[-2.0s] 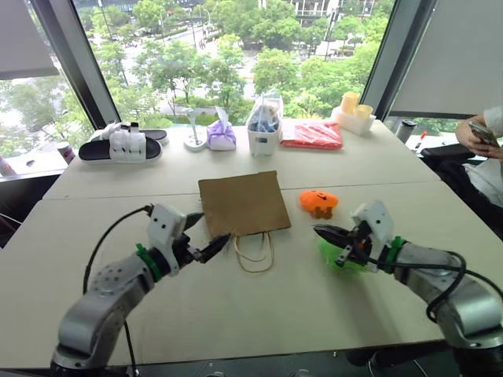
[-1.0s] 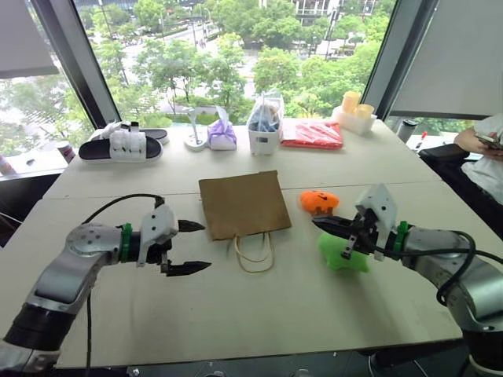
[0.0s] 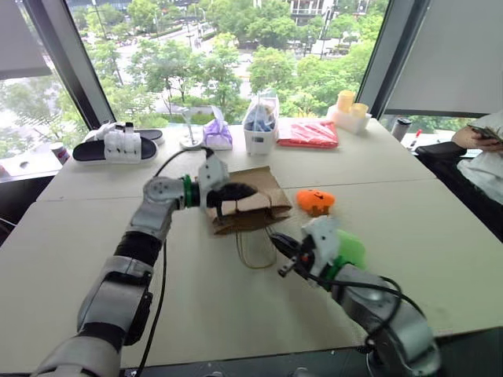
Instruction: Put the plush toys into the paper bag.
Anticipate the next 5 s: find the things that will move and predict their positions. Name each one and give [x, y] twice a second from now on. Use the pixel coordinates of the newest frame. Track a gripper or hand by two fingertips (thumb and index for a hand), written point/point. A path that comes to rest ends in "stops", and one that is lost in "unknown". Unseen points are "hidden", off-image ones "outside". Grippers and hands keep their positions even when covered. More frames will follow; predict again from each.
brown paper bag: [245, 200] [237, 201] [226, 185] [239, 203] [240, 202] [241, 202] [241, 203] [237, 208] [235, 213] stops
green plush toy: [341, 250] [332, 247] [330, 246] [332, 247] [318, 235] [300, 220] [270, 214] [248, 216] [240, 221] stops
orange plush toy: [315, 202] [307, 200] [304, 200] [307, 200] [308, 200] [310, 201] [313, 201] [312, 201] [311, 201] [309, 200] [303, 195]
left gripper: [256, 189]/[257, 192] [255, 172]/[255, 174] [215, 85]/[217, 88] [249, 171]/[249, 174] [251, 169]/[251, 171] [252, 163]/[253, 166] [255, 159]/[256, 162] [257, 157]/[258, 159] [256, 156]/[257, 158] [253, 160]/[254, 162] [254, 160]/[255, 163]
right gripper: [269, 236]/[271, 233] [232, 209]/[234, 207] [233, 215]/[236, 213] [295, 196]/[299, 192] [293, 214]/[309, 206] [286, 213]/[301, 205] [263, 218]/[278, 209] [237, 218]/[253, 207] [233, 213]/[256, 196] [296, 205]/[318, 191] [294, 202]/[311, 193]
human hand: [476, 130]/[489, 141] [467, 122]/[483, 128] [464, 117]/[479, 122] [470, 116]/[483, 119] [471, 118]/[485, 122] [473, 120]/[487, 124] [477, 122]/[490, 126] [476, 121]/[490, 126] [479, 120]/[494, 125] [474, 121]/[489, 125] [472, 120]/[487, 124]

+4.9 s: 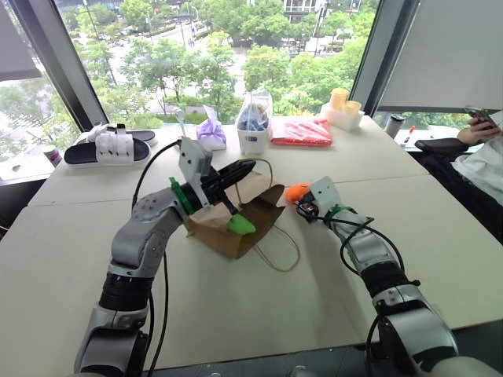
brown paper bag: [234, 214] [232, 214] [233, 213] [233, 212] [235, 211] [234, 211] [234, 211] [242, 207] [264, 203] [267, 203] [261, 201]
green plush toy: [240, 223] [238, 224] [240, 222] [241, 220] [241, 221] [240, 222] [240, 222] [247, 214] [262, 204] [267, 202] [265, 201]
orange plush toy: [304, 196] [301, 193] [304, 199] [264, 202] [252, 206] [249, 207] [248, 207] [256, 199] [269, 193] [274, 191] [271, 189]
left gripper: [255, 160]/[255, 163] [255, 160]/[255, 162] [258, 157]/[259, 159] [260, 156]/[261, 158] [261, 156]/[262, 158] [262, 157]/[262, 160] [262, 158]/[262, 160] [264, 152]/[265, 154] [265, 144]/[266, 147] [243, 151]/[257, 162] [217, 172]/[235, 185]
right gripper: [294, 203]/[313, 192] [297, 200]/[308, 194] [309, 206]/[315, 200] [260, 209]/[268, 203] [243, 215]/[262, 201] [273, 234]/[298, 220] [275, 235]/[291, 230] [294, 210]/[296, 209] [301, 174]/[303, 172] [293, 153]/[318, 150] [344, 147]/[377, 148]

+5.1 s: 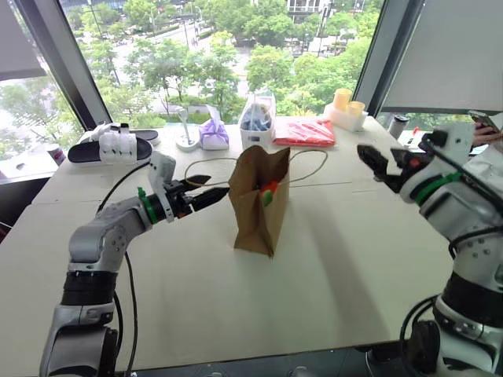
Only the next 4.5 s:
brown paper bag: [260, 200] [259, 200] [264, 200] [272, 201] [281, 201] [284, 199] [273, 202] [259, 205] stops
left gripper: [211, 177]/[230, 189] [221, 203]/[235, 217] [244, 212]/[265, 231] [255, 209]/[272, 222] [262, 209]/[263, 211] [258, 195]/[259, 197] [239, 204]/[240, 206] [222, 199]/[224, 204] [205, 193]/[212, 210] [194, 194]/[201, 217]
right gripper: [358, 146]/[391, 148] [314, 196]/[343, 195] [281, 204]/[288, 203] [282, 206]/[285, 205] [296, 207]/[298, 205] [365, 221]/[367, 219] [357, 220]/[359, 218] [344, 217]/[346, 215] [333, 221]/[336, 219] [325, 228]/[328, 225]
human hand: [479, 125]/[493, 129] [471, 123]/[485, 126] [472, 124]/[488, 128] [474, 128]/[490, 132] [475, 131]/[493, 137] [469, 132]/[487, 140] [467, 130]/[485, 139] [467, 129]/[484, 136] [470, 127]/[486, 133] [473, 126]/[487, 130]

